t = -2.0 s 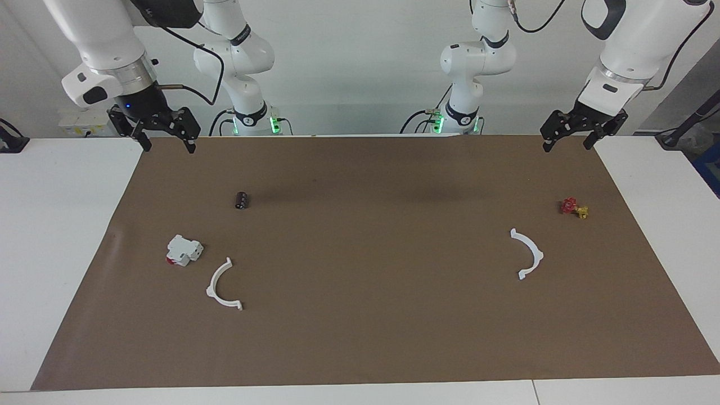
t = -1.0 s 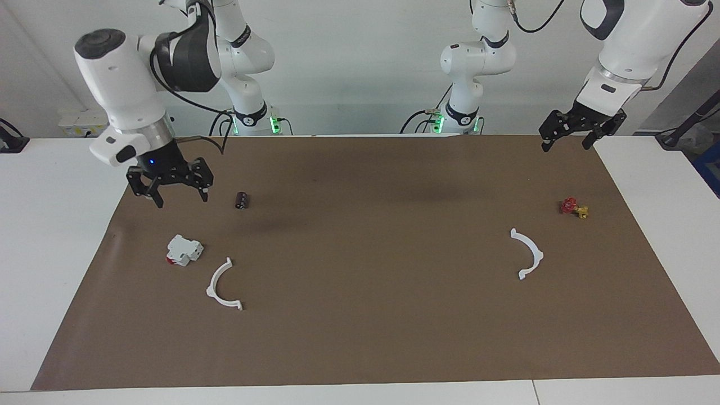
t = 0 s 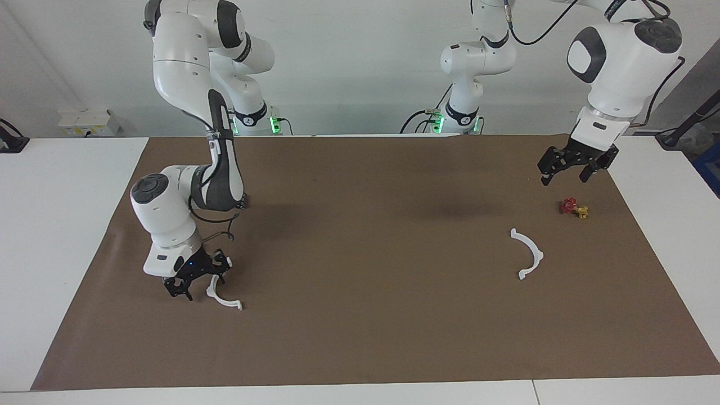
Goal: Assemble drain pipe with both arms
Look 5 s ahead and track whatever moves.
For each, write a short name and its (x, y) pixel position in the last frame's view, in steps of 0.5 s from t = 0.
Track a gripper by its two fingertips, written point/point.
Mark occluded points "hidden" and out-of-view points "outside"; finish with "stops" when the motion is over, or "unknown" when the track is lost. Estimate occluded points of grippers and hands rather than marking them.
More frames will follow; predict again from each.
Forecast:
white half-ring pipe clamp: (222, 285) (222, 285) (223, 288) (252, 265) (300, 250) (344, 236) (354, 232) stops
white half-ring pipe clamp: (529, 253) (529, 253) (529, 253) (529, 253) (529, 253) (529, 253) (529, 253) (522, 253) (495, 248) (447, 243) (416, 238)
robot's left gripper: (548, 182)/(583, 179) (547, 221)/(580, 217) (539, 245)/(570, 242) (535, 254)/(565, 252) (531, 257)/(558, 256) (532, 257)/(553, 256) (532, 257)/(547, 256) (534, 256)/(540, 256) (506, 250)/(513, 249) (457, 244)/(463, 243) (417, 237)/(423, 236)
robot's right gripper: (190, 298)/(220, 283) (199, 302)/(223, 290) (207, 302)/(214, 298) (240, 273)/(248, 270) (298, 251)/(305, 249) (332, 242)/(338, 240) (342, 238)/(348, 237) (343, 238)/(350, 237) (333, 236)/(360, 231) (285, 220)/(321, 220) (200, 194)/(238, 198)

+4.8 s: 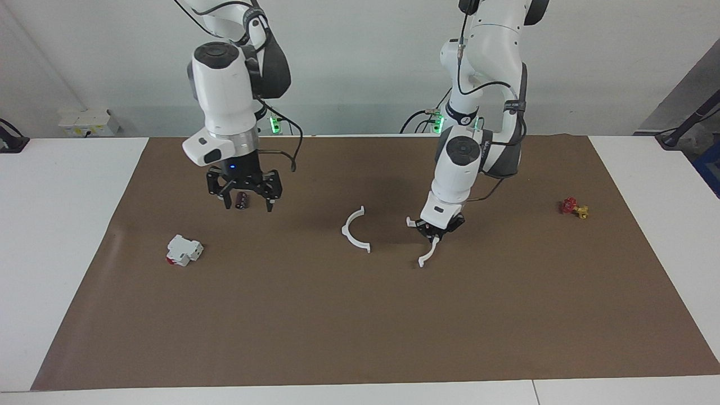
white half-ring pipe clamp: (424, 241) (404, 233) (386, 227) (385, 226) (386, 226) (388, 227) (387, 228) (386, 230) (385, 229) (381, 227) (379, 228)
robot's left gripper: (432, 241)/(438, 240) (401, 231)/(407, 230) (392, 226)/(398, 225) (391, 226)/(397, 225) (391, 226)/(397, 225) (394, 227)/(400, 226) (393, 228)/(399, 227) (392, 229)/(398, 228) (391, 229)/(397, 228) (386, 227)/(392, 226) (385, 227)/(392, 226)
robot's right gripper: (231, 207)/(269, 210) (163, 171)/(202, 176) (146, 140)/(186, 147) (143, 148)/(184, 151) (135, 148)/(175, 152) (140, 148)/(180, 152) stops

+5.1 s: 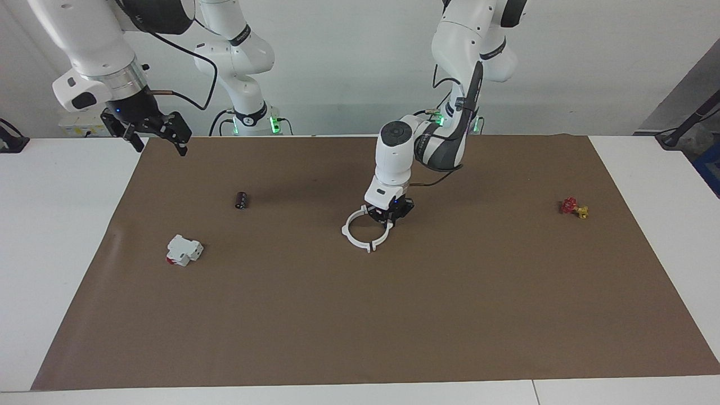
robot's left gripper: (385, 227)/(391, 226) (384, 227)/(390, 226) (384, 227)/(390, 226) (383, 226)/(389, 225) (382, 226)/(388, 225) (381, 228)/(387, 227) (380, 228)/(386, 227) (373, 228)/(393, 225) (371, 229)/(394, 225) (401, 223)/(433, 220) (475, 214)/(509, 213)

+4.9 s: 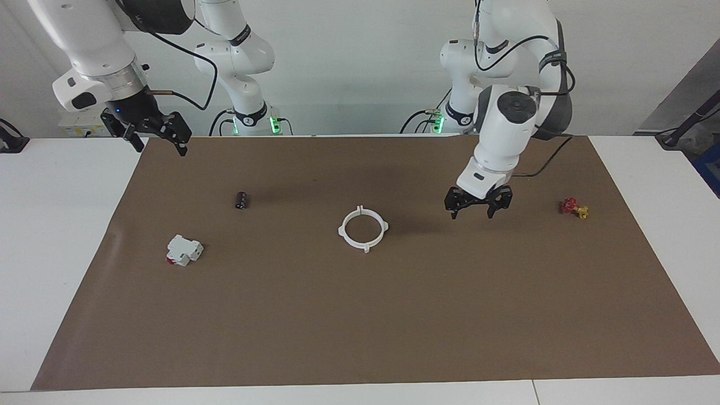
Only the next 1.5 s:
robot's left gripper: (455, 217)/(488, 216) (522, 208)/(557, 207) (567, 168)/(607, 167) (572, 140)/(611, 140)

